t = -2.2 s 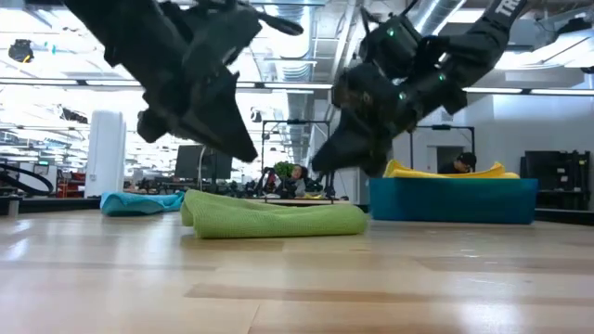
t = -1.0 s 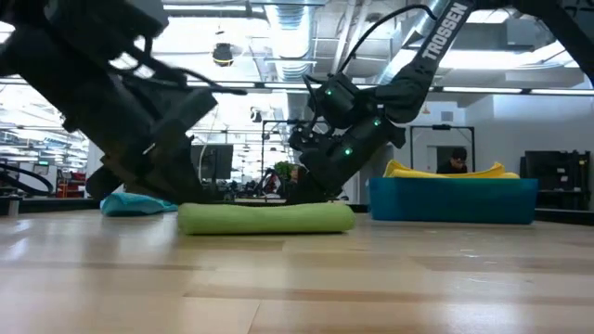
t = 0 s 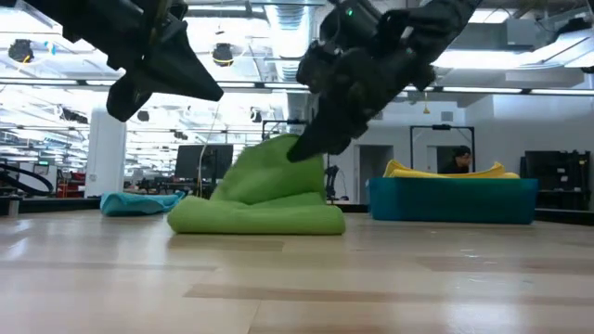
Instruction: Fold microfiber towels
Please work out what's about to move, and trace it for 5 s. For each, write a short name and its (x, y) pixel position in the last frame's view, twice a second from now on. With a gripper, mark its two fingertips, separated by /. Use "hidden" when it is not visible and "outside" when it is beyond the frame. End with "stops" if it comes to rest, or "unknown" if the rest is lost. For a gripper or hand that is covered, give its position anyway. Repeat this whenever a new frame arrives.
green microfiber towel: (263, 196) (267, 199) (261, 208) (257, 214) (255, 216) (246, 220) (228, 219) (224, 223) stops
robot's left gripper: (222, 96)/(222, 96) (214, 107)/(214, 107) (215, 109)/(215, 109) (232, 114)/(232, 114) (264, 138)/(264, 138) (219, 207)/(219, 207) (198, 217)/(198, 217) (205, 210)/(205, 210) (240, 169)/(240, 169) (198, 197)/(198, 197) (185, 222)/(185, 222)
robot's right gripper: (291, 158)/(290, 160) (297, 157)/(295, 159) (279, 194)/(276, 195) (262, 141)/(255, 153) (307, 148)/(308, 156) (282, 227)/(285, 230) (275, 179)/(278, 185) (283, 242)/(287, 243) (268, 129)/(272, 136) (237, 250)/(244, 244) (269, 102)/(273, 114)

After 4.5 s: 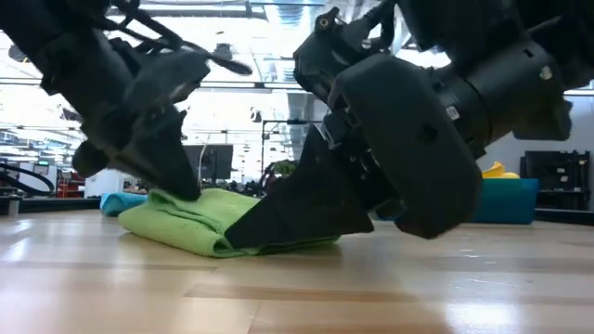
green microfiber towel: (226, 223) (226, 224) (226, 226) (227, 226) (228, 226) (228, 225) (226, 226) (148, 220) (141, 220) (157, 220) (173, 220)
robot's left gripper: (198, 197)/(198, 197) (185, 222)/(185, 222) (181, 222)/(182, 222) (185, 218)/(185, 218) (197, 147)/(197, 147) (239, 154)/(239, 154) (232, 270)/(232, 270) (96, 220)/(96, 220) (145, 93)/(145, 93) (125, 202)/(125, 202) (206, 208)/(206, 208)
robot's right gripper: (237, 250)/(244, 244) (269, 102)/(273, 114) (294, 147)/(316, 163) (244, 229)/(272, 234) (254, 219)/(271, 223) (250, 184)/(274, 198) (307, 99)/(311, 117) (281, 82)/(278, 103) (259, 81)/(260, 100) (264, 82)/(266, 102) (259, 100)/(263, 121)

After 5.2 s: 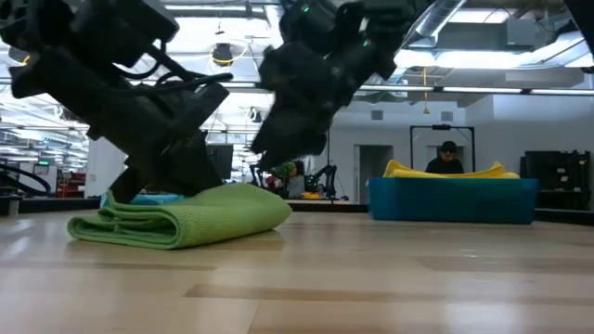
green microfiber towel: (182, 218) (182, 216) (179, 220) (173, 220) (166, 219) (166, 219) (167, 218) (186, 210) (260, 190) (329, 181) (398, 172)
robot's left gripper: (227, 199)/(227, 199) (223, 194)/(223, 194) (218, 139)/(218, 139) (216, 212)/(216, 212) (198, 213)/(198, 213) (196, 214)/(196, 214) (200, 180)/(200, 180) (170, 71)/(170, 71) (150, 36)/(150, 36) (142, 40)/(142, 40) (143, 39)/(143, 39)
robot's right gripper: (254, 150)/(261, 168) (247, 168)/(256, 181) (247, 162)/(255, 178) (249, 164)/(257, 181) (224, 143)/(232, 160) (213, 210)/(226, 215) (226, 243)/(232, 243) (237, 221)/(239, 222) (286, 155)/(287, 156) (364, 122)/(366, 122) (442, 134)/(444, 133)

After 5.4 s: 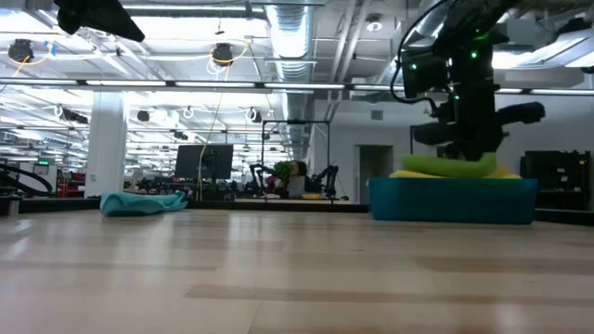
turquoise microfiber towel: (142, 204) (142, 204) (142, 204) (142, 204) (142, 204) (147, 201) (158, 194) (180, 167) (173, 144) (145, 152) (137, 152)
robot's left gripper: (144, 39)/(144, 39) (144, 39)/(144, 39) (143, 39)/(143, 39) (139, 45)/(139, 45) (127, 134)/(132, 131) (115, 192)/(119, 198) (126, 217)/(126, 217) (202, 80)/(202, 80) outside outside outside
robot's right gripper: (480, 171)/(485, 170) (459, 153)/(487, 150) (434, 150)/(462, 156) (418, 134)/(442, 144) (413, 41)/(431, 59) (416, 25)/(432, 47) (415, 7)/(428, 34) (397, 10)/(410, 39) (328, 14)/(329, 51) (295, 137)/(297, 161) (246, 195)/(255, 200)

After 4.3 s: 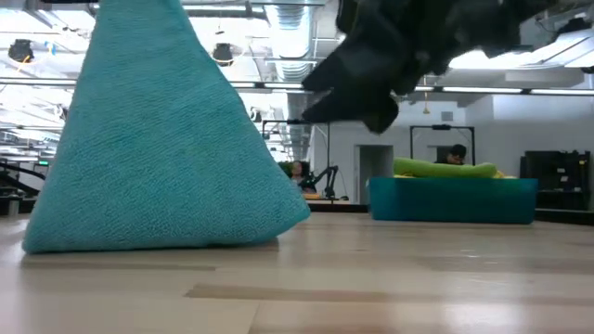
turquoise microfiber towel: (148, 152) (141, 152) (133, 152) (133, 153) (133, 153) (150, 149) (195, 140) (239, 130) (243, 126) (228, 137) (257, 112)
robot's left gripper: outside outside outside outside outside outside outside (97, 54)/(97, 54) (119, 24)/(119, 24) (78, 15)/(78, 15) (145, 5)/(145, 5)
robot's right gripper: (304, 89)/(305, 120) (268, 187)/(272, 196) (257, 162)/(269, 168) (253, 184)/(265, 188) (250, 207)/(263, 206) (249, 220)/(261, 219) (264, 154)/(265, 154) (372, 57)/(372, 58) (409, 32)/(409, 32) (445, 52)/(445, 52) (409, 10)/(409, 11)

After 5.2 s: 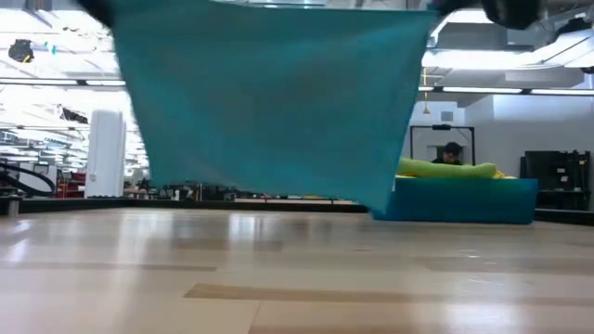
turquoise microfiber towel: (273, 97) (283, 169) (252, 189) (252, 201) (253, 212) (254, 220) (253, 221) (251, 223) stops
robot's left gripper: (109, 26)/(109, 26) outside outside (71, 150)/(71, 150) (77, 151)/(76, 152) (72, 167)/(71, 175) (85, 157)/(88, 163) (136, 184)/(127, 192) (123, 196)/(111, 208) (86, 171)/(83, 179) (119, 164)/(126, 164)
robot's right gripper: (430, 11)/(430, 12) (545, 99)/(546, 99) (457, 144)/(458, 145) (441, 153)/(443, 154) (439, 194)/(446, 195) (420, 180)/(439, 182) (414, 179)/(433, 180) (410, 179)/(430, 180) (410, 178)/(429, 180) (395, 171)/(415, 176) (378, 156)/(397, 166)

